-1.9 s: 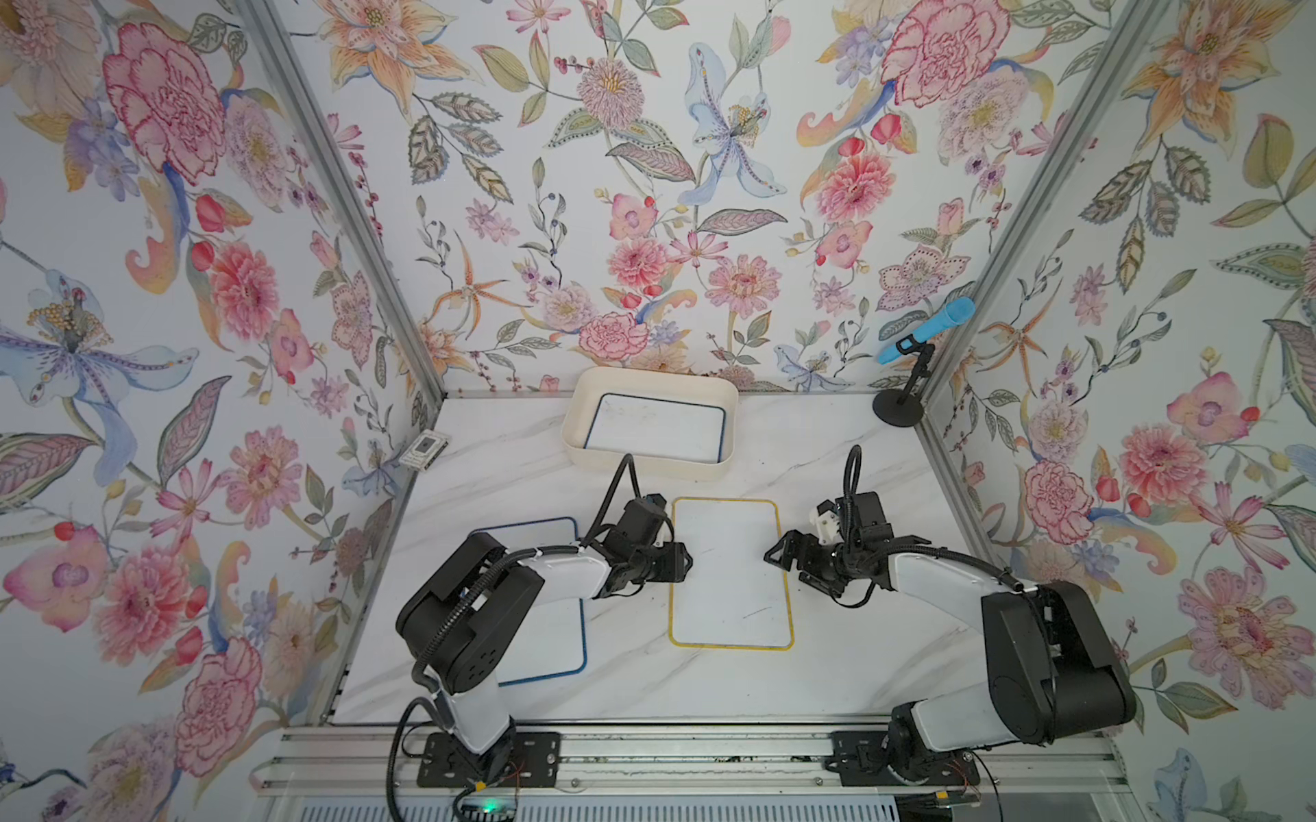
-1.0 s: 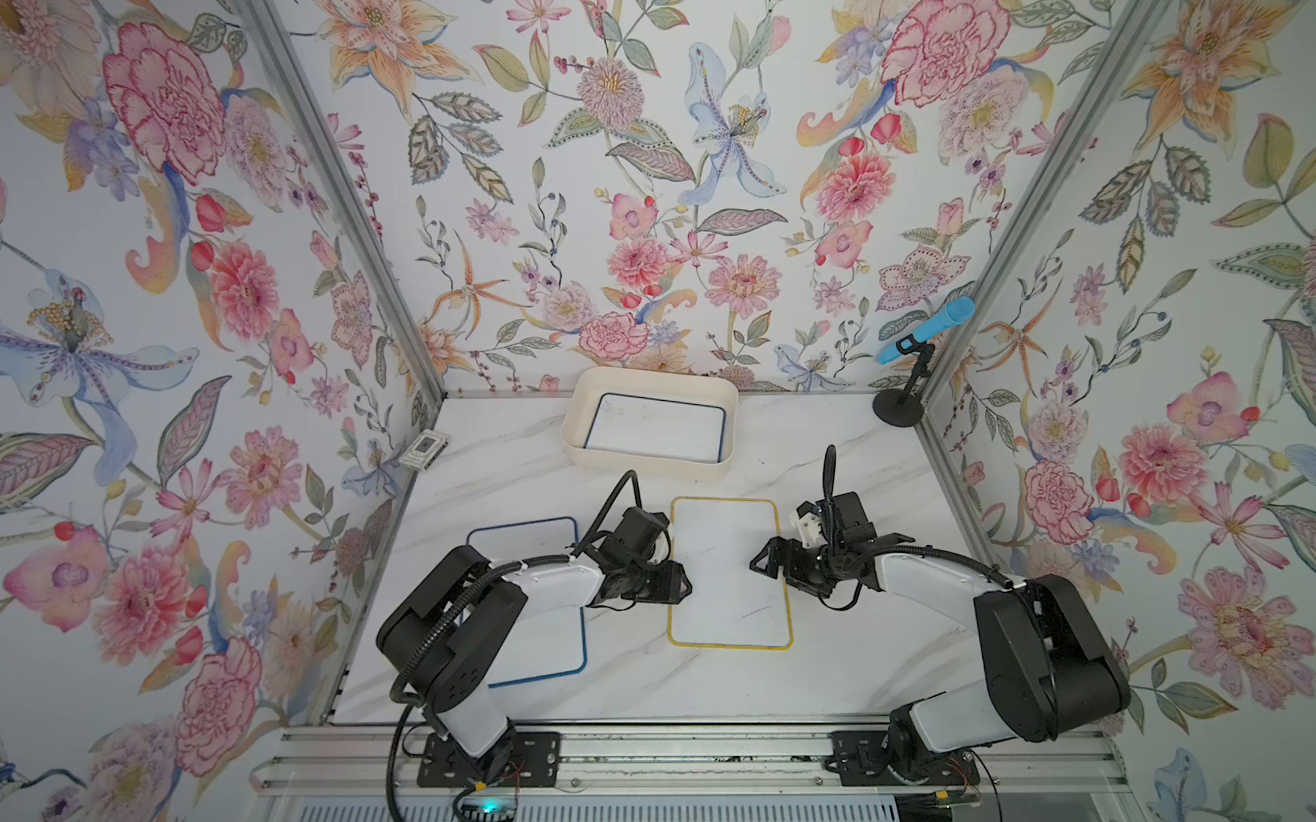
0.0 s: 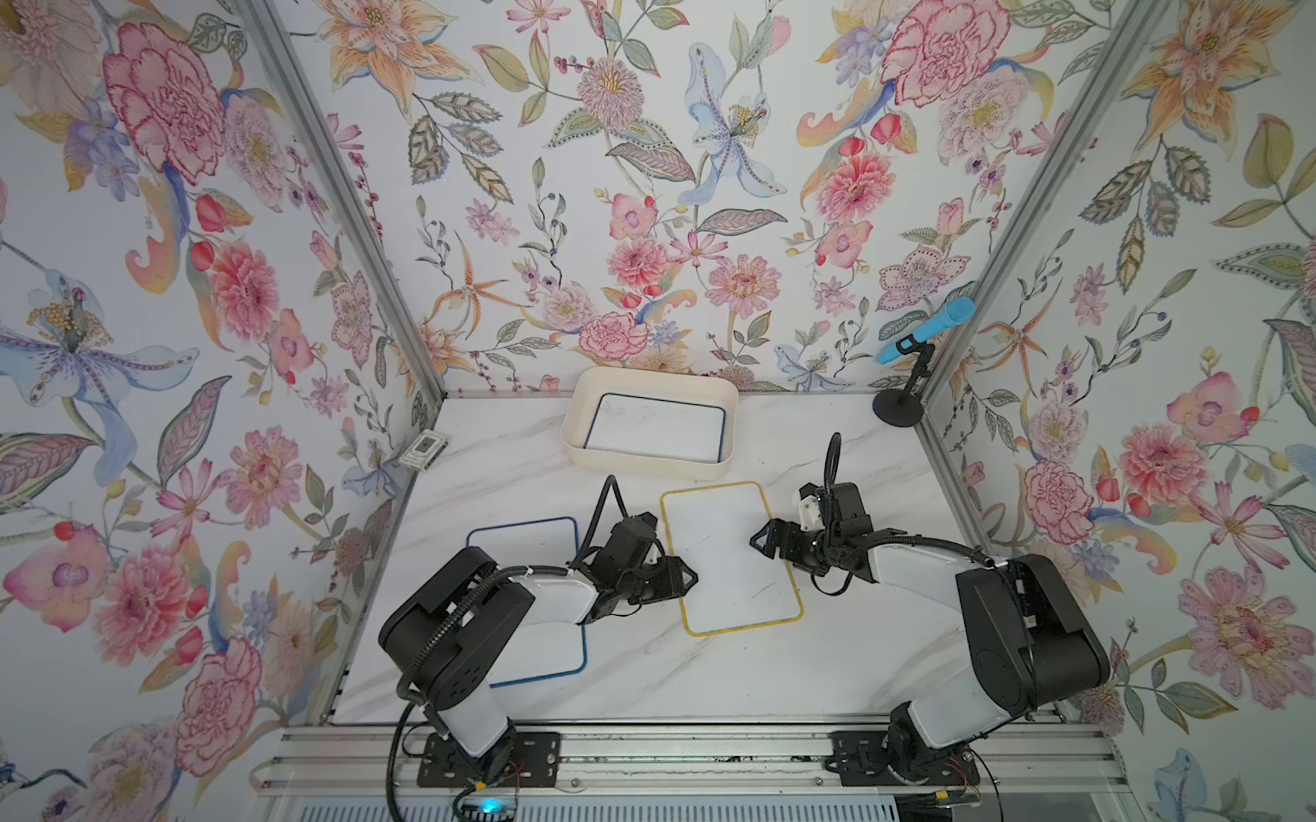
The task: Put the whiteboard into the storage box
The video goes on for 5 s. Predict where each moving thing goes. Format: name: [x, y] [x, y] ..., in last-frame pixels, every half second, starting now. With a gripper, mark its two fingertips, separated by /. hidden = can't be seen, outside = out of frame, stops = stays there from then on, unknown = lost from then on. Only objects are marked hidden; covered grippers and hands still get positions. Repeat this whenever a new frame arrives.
robot's left gripper: [674, 587]/[695, 582] [657, 585]/[680, 582] [644, 583]/[668, 581] [648, 578]/[672, 576] [653, 563]/[673, 553] [661, 561]/[680, 550] [671, 554]/[690, 543] [683, 562]/[700, 552] [695, 577]/[708, 568] [695, 576]/[707, 566] [685, 564]/[698, 553]
robot's right gripper: [751, 546]/[784, 559] [746, 544]/[779, 556] [747, 542]/[780, 553] [747, 543]/[780, 553] [746, 542]/[780, 554] [746, 541]/[779, 553] [748, 533]/[781, 546] [751, 523]/[783, 534] [750, 514]/[781, 524] stops

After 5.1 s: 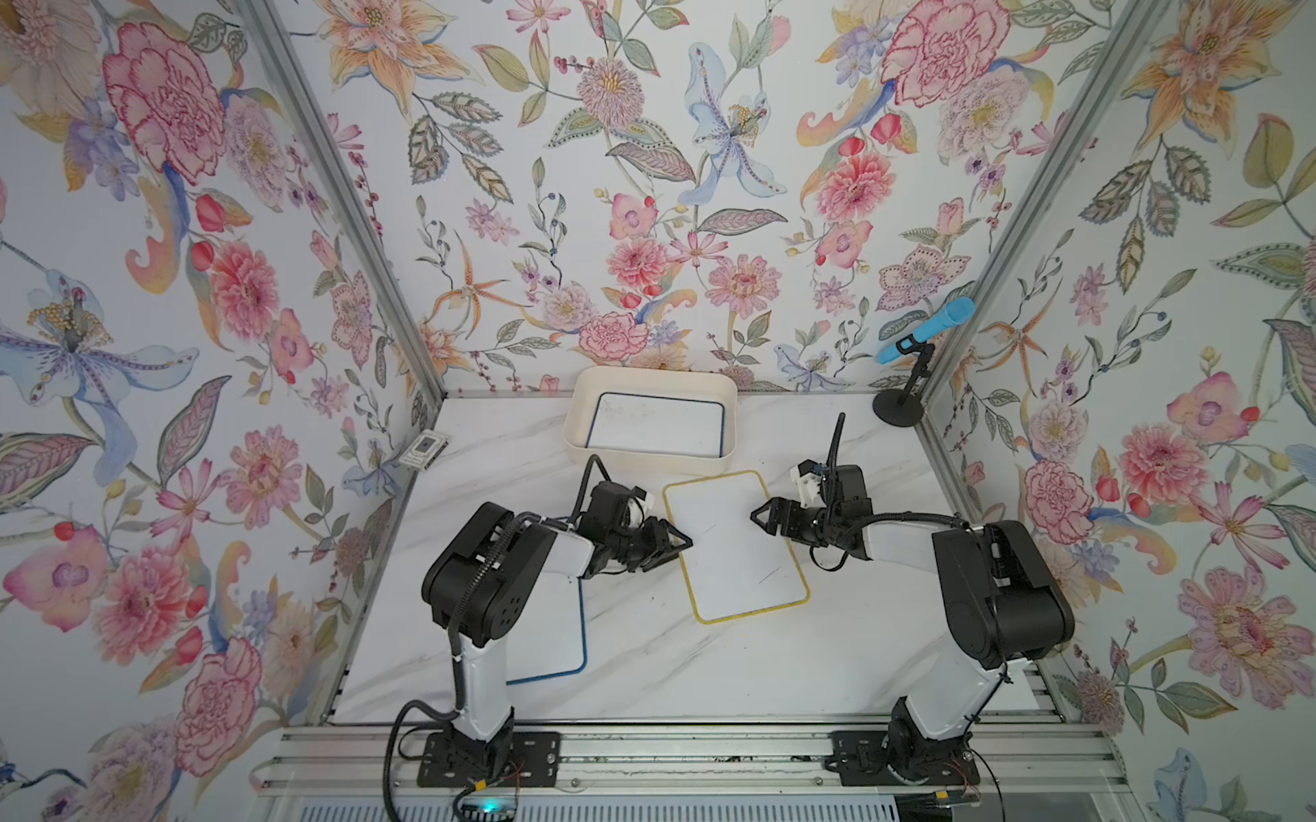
yellow-framed whiteboard: [734, 545] [729, 546] [725, 548] [723, 548] [719, 545] [715, 538] [712, 537] [710, 537] [709, 536] [699, 538] [696, 537]
robot's left gripper: [679, 555]/[692, 545] [667, 538]/[684, 530] [663, 542]/[684, 539] [661, 546]/[682, 544] [666, 547]/[683, 544] [666, 529]/[681, 527] [663, 520]/[677, 518] [661, 523]/[677, 526] stops
robot's right gripper: [750, 517]/[779, 526] [747, 539]/[779, 551] [753, 550]/[786, 565] [745, 545]/[782, 561] [741, 544]/[772, 560] [743, 538]/[766, 556] [742, 537]/[760, 557] [743, 538]/[761, 557] [741, 538]/[759, 557] [741, 537]/[750, 560] [740, 540]/[746, 561]

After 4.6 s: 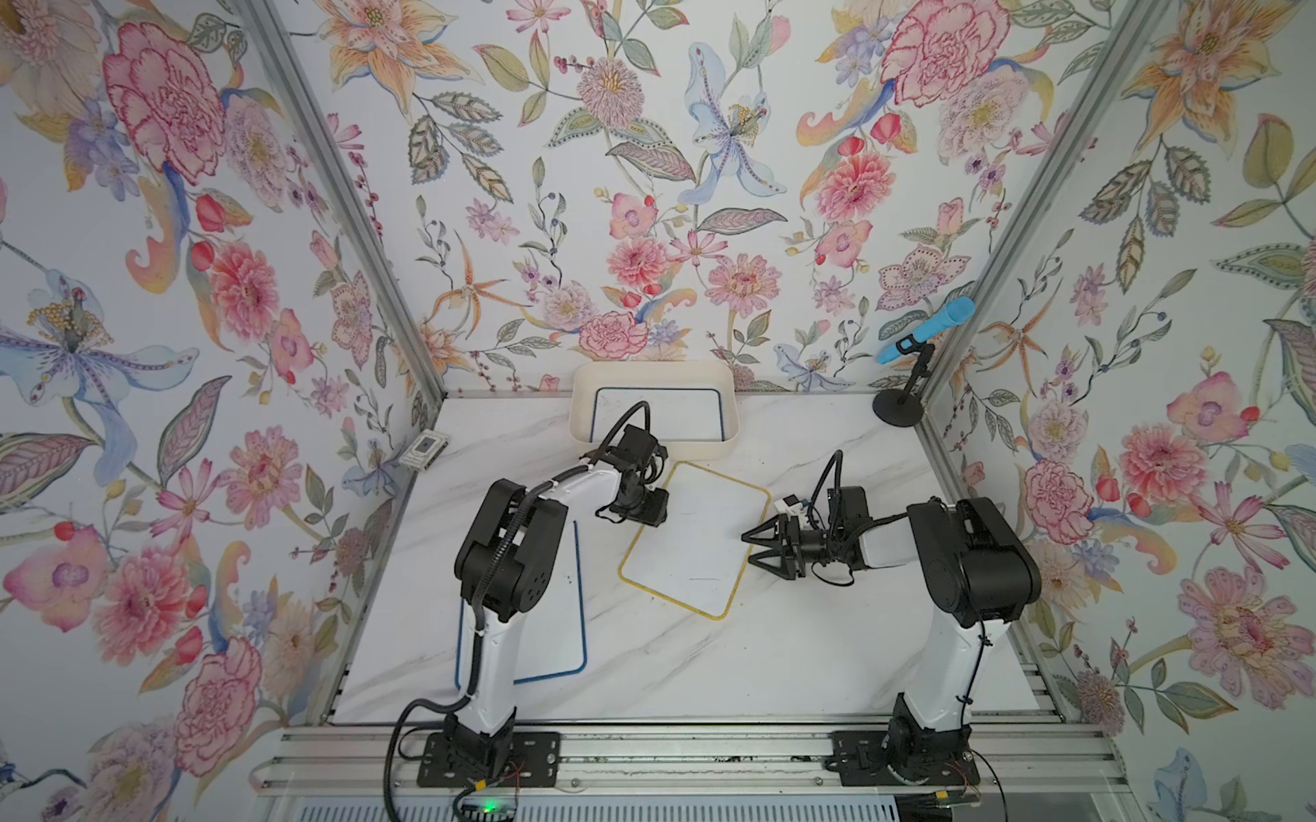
yellow-framed whiteboard: [697, 538] [695, 537] [694, 535] [702, 537] [716, 541] [730, 545] [745, 561] [740, 568] [725, 566] stops
robot's left gripper: [653, 522]/[669, 526] [653, 521]/[668, 526] [650, 518]/[665, 523] [649, 518]/[664, 522] [653, 519]/[667, 522] [678, 537]/[691, 539] [705, 599]/[715, 598] [687, 599]/[699, 594] [659, 571]/[671, 564] [653, 556]/[666, 551] [652, 574]/[667, 571]
robot's right gripper: [740, 539]/[747, 562] [740, 540]/[746, 561] [740, 535]/[741, 556] [734, 534]/[741, 557] [724, 541]/[747, 561] [755, 545]/[785, 559] [761, 530]/[792, 539] [747, 528]/[777, 536] [740, 535]/[768, 544] [742, 540]/[769, 551] [753, 550]/[784, 562]

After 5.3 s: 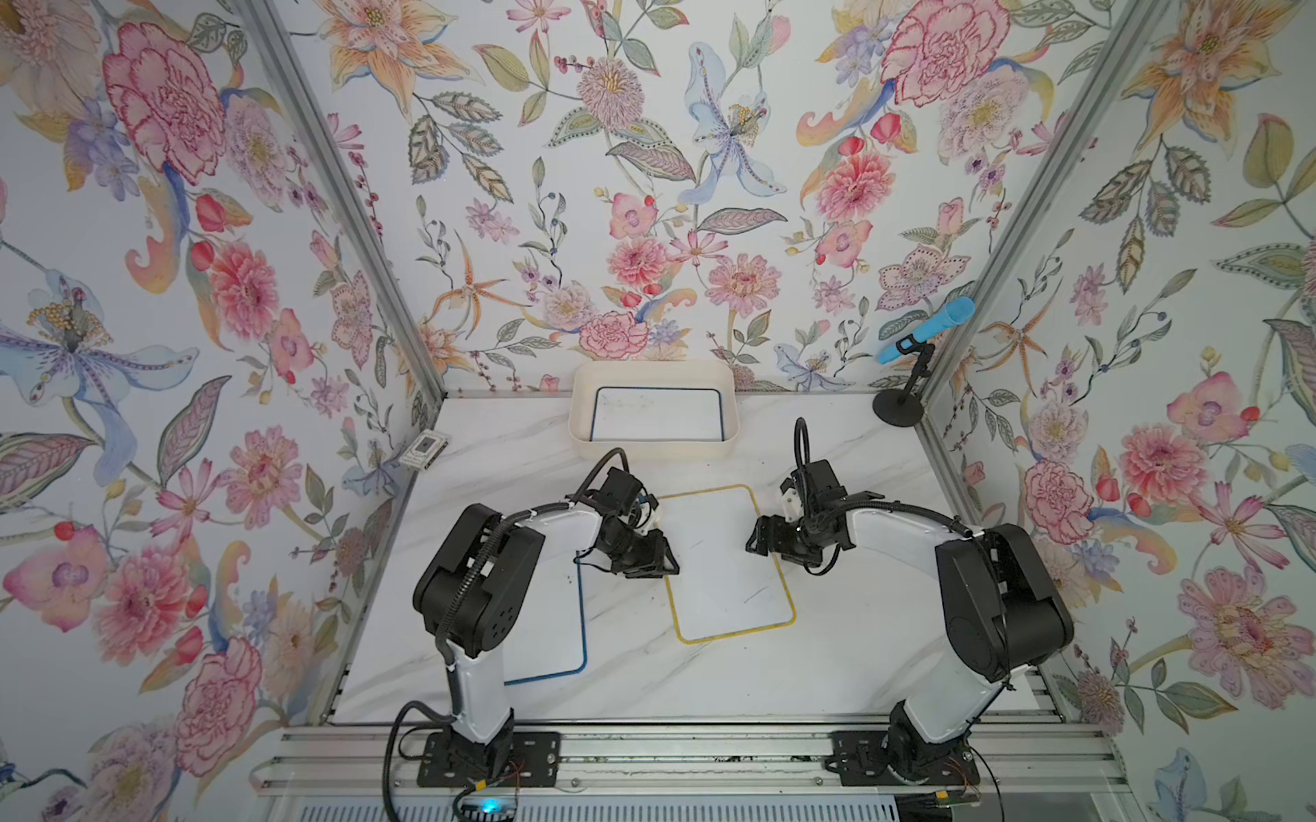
robot's right gripper: [748, 548]/[782, 557] [744, 549]/[779, 552] [736, 559]/[770, 562] [742, 566]/[776, 574] [740, 561]/[775, 567] [734, 558]/[765, 564] [737, 570]/[765, 579] [735, 557]/[760, 567] [767, 568]/[797, 578] [756, 570]/[785, 579] [749, 555]/[776, 566]

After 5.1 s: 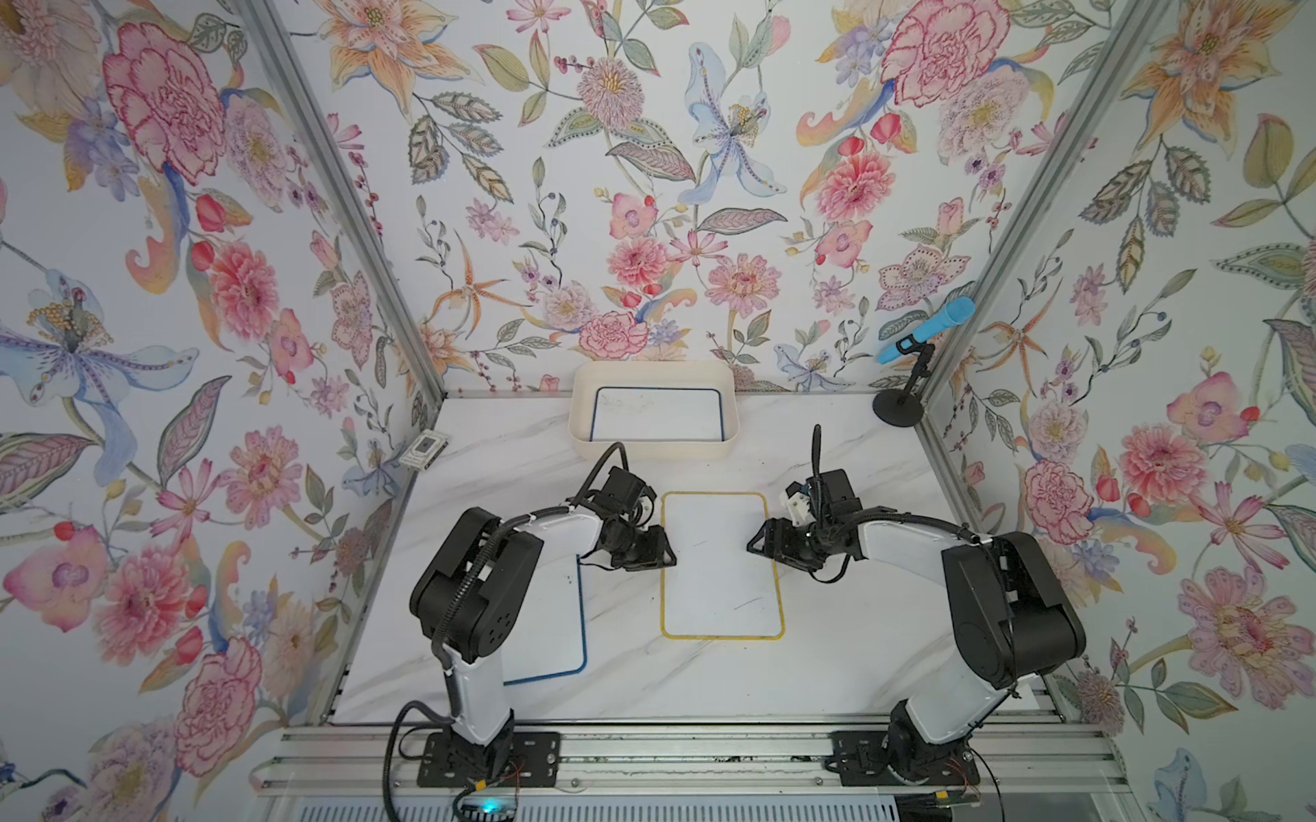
robot's right gripper: [747, 550]/[773, 561] [743, 542]/[768, 551] [742, 538]/[766, 547] [740, 536]/[764, 544] [736, 534]/[760, 541] [735, 533]/[758, 540] stops

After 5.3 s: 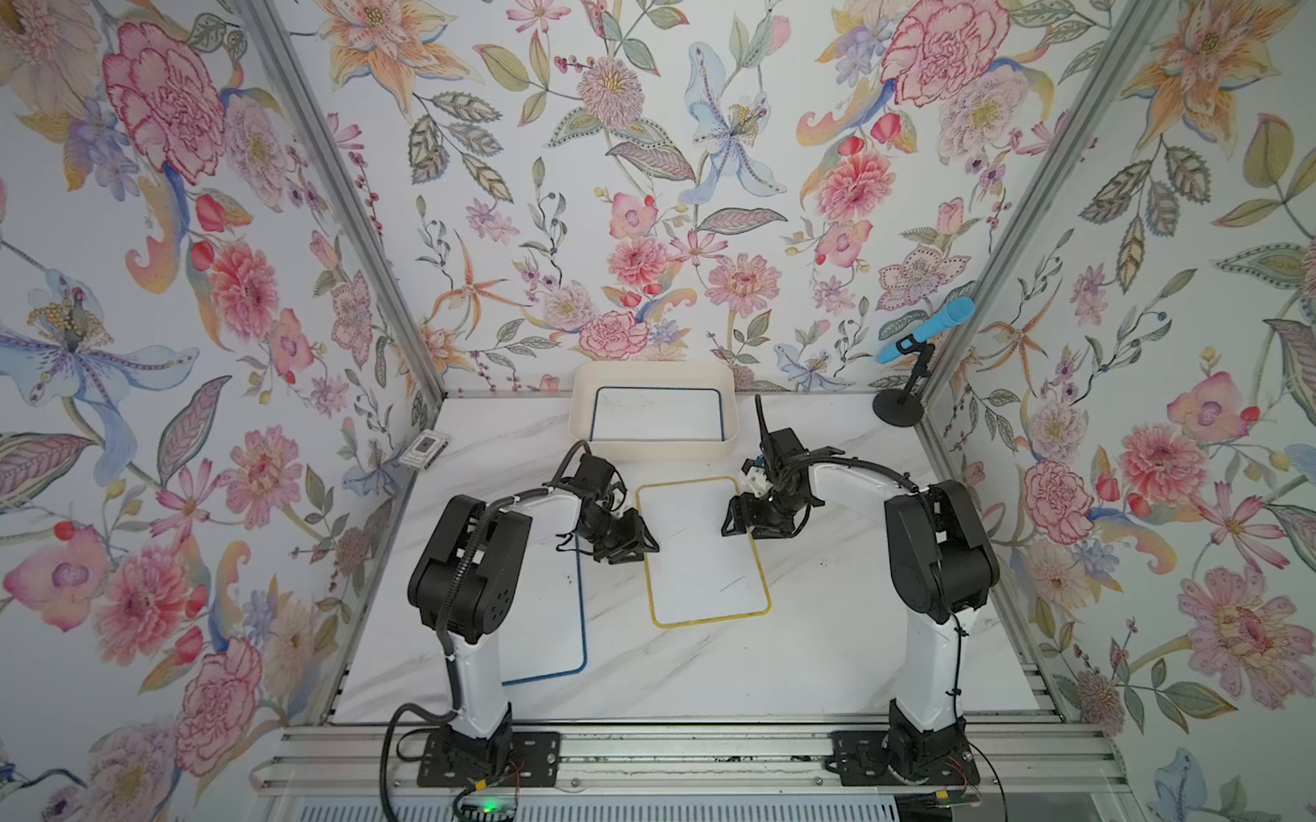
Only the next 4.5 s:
robot's right gripper: [722, 534]/[751, 537] [720, 533]/[748, 536] [721, 532]/[747, 536] [722, 532]/[747, 536] [724, 528]/[749, 532] [725, 524]/[750, 528] [727, 518]/[751, 523] [721, 511]/[743, 516] [718, 507]/[740, 511] [714, 518]/[737, 523]

